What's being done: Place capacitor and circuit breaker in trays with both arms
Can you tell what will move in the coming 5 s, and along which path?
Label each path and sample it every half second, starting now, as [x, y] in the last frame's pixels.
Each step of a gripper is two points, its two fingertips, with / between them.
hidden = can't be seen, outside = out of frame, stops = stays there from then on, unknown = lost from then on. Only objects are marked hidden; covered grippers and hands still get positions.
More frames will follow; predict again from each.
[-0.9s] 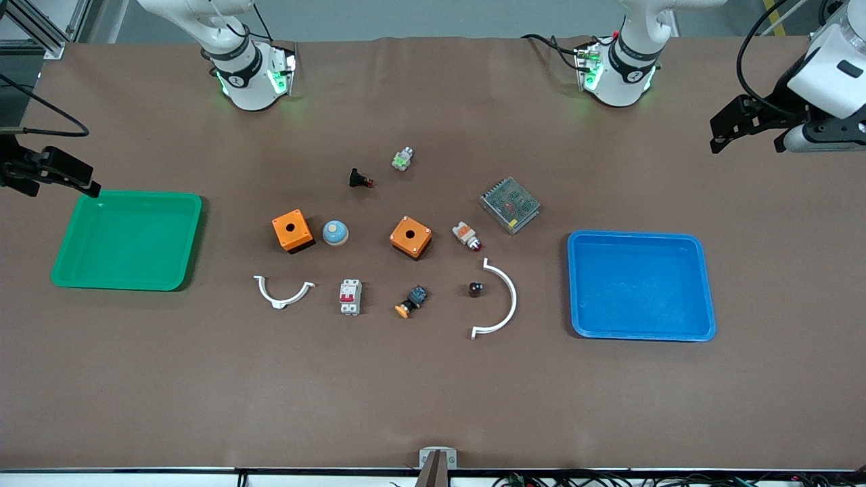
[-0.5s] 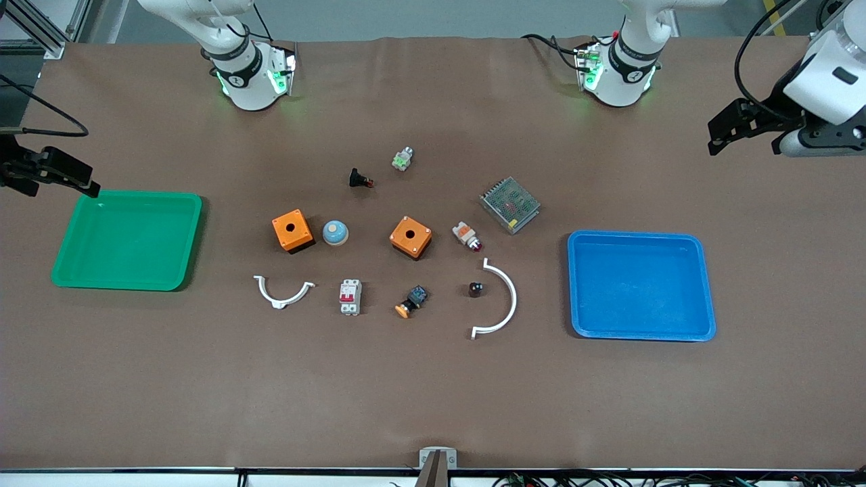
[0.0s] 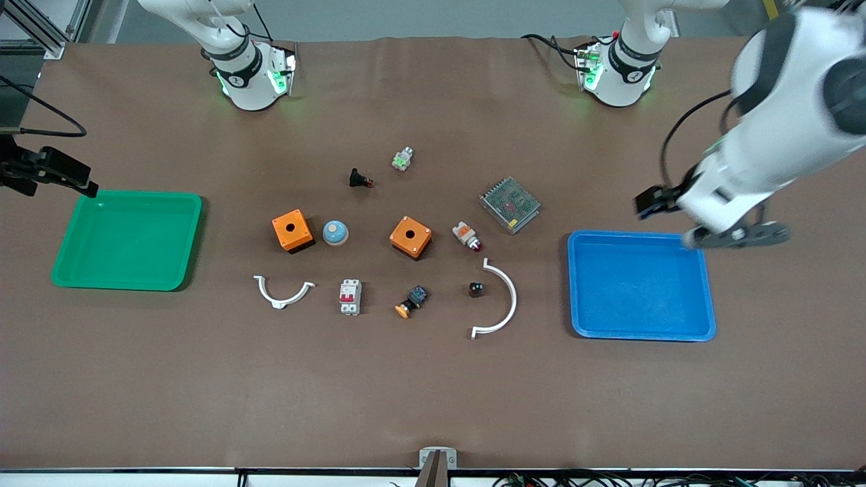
small black capacitor: [475, 288] [475, 288] [475, 288] hidden hidden hidden hidden hidden [633, 281] stops
white and red circuit breaker: [350, 296] [350, 296] [350, 296] [350, 296] [350, 296] [350, 296] [350, 296] [350, 296] [350, 296] [349, 298] [304, 308]
robot's left gripper: [640, 216]/[691, 213] [516, 278]/[555, 266] [470, 301]/[496, 291] [465, 294]/[485, 287] [469, 295]/[481, 290] [543, 308]/[555, 300] [617, 292]/[628, 283] [632, 286]/[642, 278] [629, 290]/[651, 274] [663, 264]/[705, 242] [710, 201]/[766, 189]
robot's right gripper: [38, 191]/[94, 193] [89, 211]/[141, 210] [183, 232]/[229, 227] [266, 238]/[308, 235] [342, 243]/[381, 244] [342, 269]/[380, 272] [329, 284]/[365, 288] [325, 290]/[361, 295] [333, 294]/[361, 298] [341, 297]/[356, 299] [306, 308]/[322, 311]

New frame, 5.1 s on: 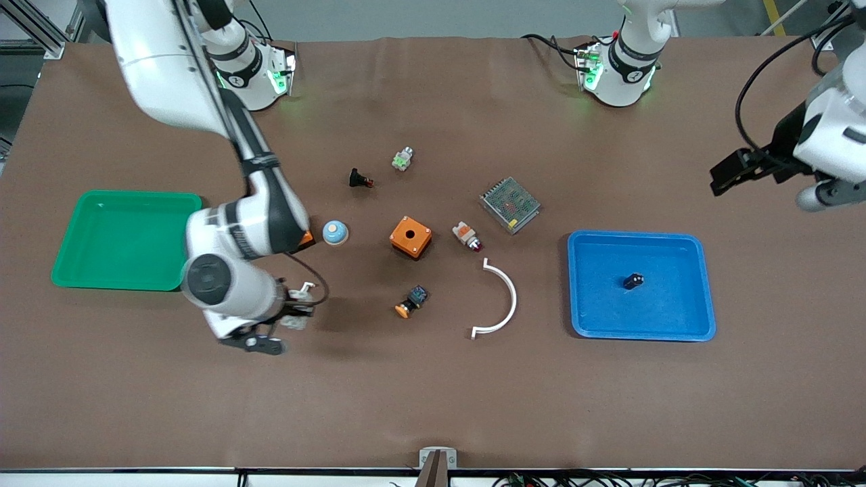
white and red circuit breaker: [296, 310] [211, 292] [131, 275] [103, 260] [109, 252] [116, 243] stops
robot's left gripper: [716, 192]/[772, 180] [758, 175]/[820, 170] [757, 173]/[819, 170] [755, 174]/[817, 171] [755, 174]/[817, 171] [755, 174]/[817, 171] [756, 175]/[818, 172] [757, 177]/[819, 175] [754, 188]/[816, 186] stops
robot's right gripper: [289, 309]/[305, 312] [167, 308]/[184, 308] [121, 276]/[137, 276] [90, 262]/[105, 261] [97, 252]/[112, 252] [107, 241]/[121, 240] [108, 242]/[125, 241] [70, 241]/[106, 239] [52, 273]/[98, 266] [96, 296]/[145, 280] [69, 237]/[124, 233]

